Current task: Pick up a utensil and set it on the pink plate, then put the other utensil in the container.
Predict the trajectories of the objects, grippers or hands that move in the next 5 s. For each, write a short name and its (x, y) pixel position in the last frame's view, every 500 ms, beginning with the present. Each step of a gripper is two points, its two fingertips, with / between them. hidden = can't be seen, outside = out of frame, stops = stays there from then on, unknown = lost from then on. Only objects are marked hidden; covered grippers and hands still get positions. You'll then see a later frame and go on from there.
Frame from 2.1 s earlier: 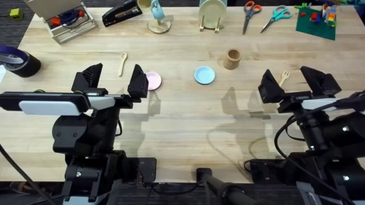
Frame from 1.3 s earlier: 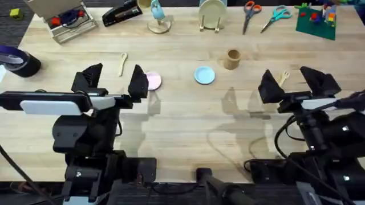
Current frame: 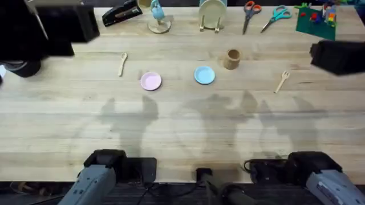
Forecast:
wooden spoon: (123, 64) (123, 64) (123, 64) (123, 64) (123, 64) (123, 64) (123, 64) (124, 64) (128, 64) (126, 64) (122, 53)
robot's left gripper: (15, 16)/(79, 17) (51, 29)/(101, 33) (88, 43)/(123, 47) (95, 43)/(125, 45) (99, 53)/(126, 54) (109, 59)/(133, 60) (113, 63)/(136, 64) (121, 63)/(133, 63) (129, 63)/(129, 63) (126, 65)/(126, 65) (117, 49)/(117, 49)
robot's right gripper: (317, 44)/outside (305, 39)/(349, 34) (300, 40)/(342, 36) stops

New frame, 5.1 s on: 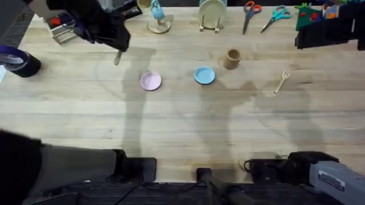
wooden spoon: (121, 51) (143, 61) (148, 75) (150, 79) (151, 82) stops
robot's left gripper: (122, 47)/(122, 47) (144, 57)/(144, 57) (150, 73)/(150, 73) (153, 79)/(153, 79) (152, 80)/(153, 81) (150, 80)/(155, 81) (139, 66)/(156, 69) (125, 48)/(156, 52) (125, 39)/(159, 40) (127, 45)/(160, 49) (158, 50)/(180, 70)

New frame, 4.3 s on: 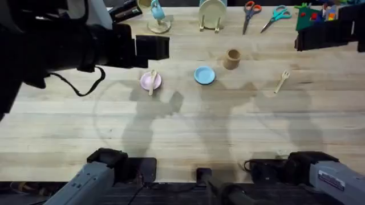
robot's left gripper: (126, 45)/(160, 47) (143, 45)/(171, 60) (166, 62)/(183, 83) (180, 58)/(192, 81) (182, 56)/(195, 81) stops
robot's right gripper: (299, 43)/(342, 38) (299, 44)/(341, 39) (298, 52)/(340, 47) (298, 53)/(340, 49) (313, 45)/(357, 58) (299, 57)/(332, 76) (277, 80)/(300, 97) (274, 80)/(294, 96) (273, 76)/(293, 92) (275, 76)/(293, 90) (281, 78)/(288, 83)

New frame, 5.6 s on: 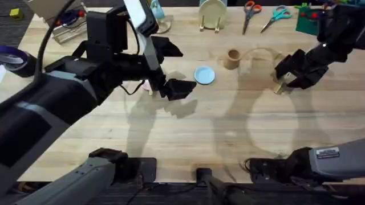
wooden fork: (284, 83) (283, 82) (290, 70) (301, 54) (298, 35) (294, 17) (285, 3) (277, 1) (269, 5) (262, 18) (249, 22)
robot's right gripper: (280, 77)/(288, 83) (284, 80)/(284, 80) (283, 81)/(283, 81) (306, 48)/(306, 48) (316, 24)/(316, 24) (292, 7)/(292, 7) outside outside outside (266, 8)/(266, 8) (251, 19)/(251, 19)

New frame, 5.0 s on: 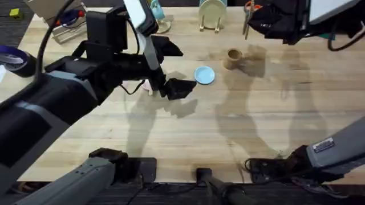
wooden fork: (249, 22) (244, 28) (239, 36) (235, 40) (233, 45) (233, 45) (232, 48) (229, 51) stops
robot's right gripper: (251, 19)/(251, 19) (245, 27)/(245, 27) (241, 35)/(241, 34) (236, 39)/(236, 39) (235, 43)/(235, 43) (235, 43)/(235, 43) (234, 46)/(234, 44) (233, 53)/(234, 38) (240, 43)/(239, 23) (253, 17)/outside (260, 1)/outside

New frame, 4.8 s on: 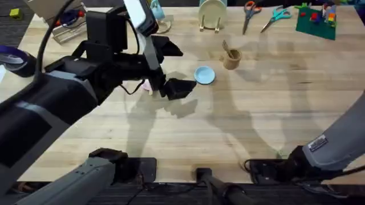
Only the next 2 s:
robot's left gripper: (183, 55)/(195, 80) (183, 55)/(195, 80) (174, 54)/(191, 76) (142, 35)/(169, 60) (116, 21)/(152, 52)
robot's right gripper: (259, 0)/outside (264, 5)/outside outside outside outside

